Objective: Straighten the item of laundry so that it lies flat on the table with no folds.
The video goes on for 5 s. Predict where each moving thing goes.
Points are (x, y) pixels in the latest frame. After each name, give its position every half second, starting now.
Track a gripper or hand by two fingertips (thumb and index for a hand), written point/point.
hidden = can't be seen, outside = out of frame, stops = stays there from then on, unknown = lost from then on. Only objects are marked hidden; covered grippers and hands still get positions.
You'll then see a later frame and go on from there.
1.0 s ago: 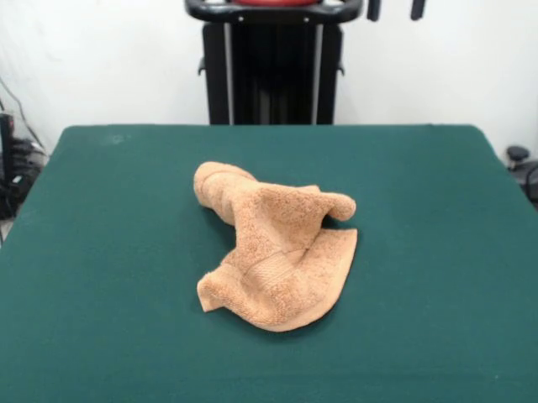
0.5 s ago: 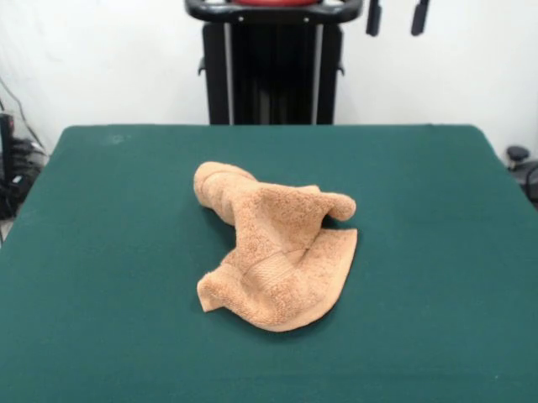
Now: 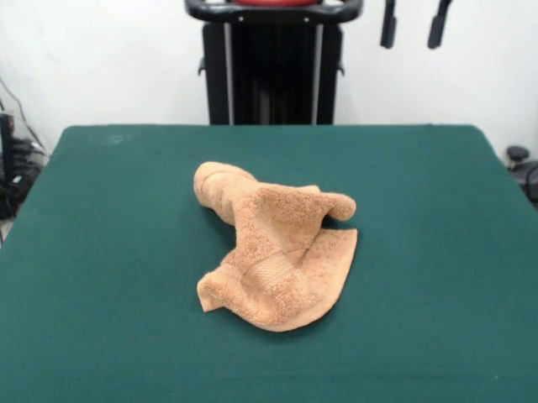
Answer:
robot gripper: (387, 46)/(434, 47) (408, 56)/(459, 59) (418, 67)/(473, 70) (416, 77)/(473, 80) (407, 78)/(465, 84) (411, 78)/(469, 85) (417, 78)/(475, 83) (417, 78)/(475, 83) (415, 77)/(473, 82) (412, 77)/(470, 82) (410, 74)/(469, 80)
human hand: outside (393, 315)/(305, 304) (420, 300)/(325, 294) (535, 324)/(441, 327) outside outside outside outside outside outside outside

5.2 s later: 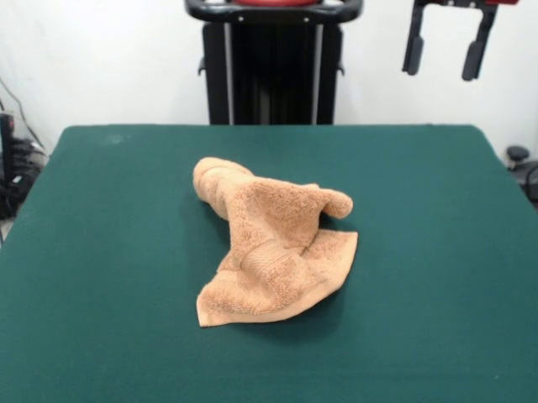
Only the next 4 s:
robot gripper: (410, 73)/(469, 79) (413, 63)/(473, 69) (410, 62)/(471, 67) (382, 56)/(444, 61) (330, 43)/(391, 50) (285, 33)/(345, 41) (272, 37)/(330, 46) (253, 43)/(311, 52) (250, 44)/(310, 53)

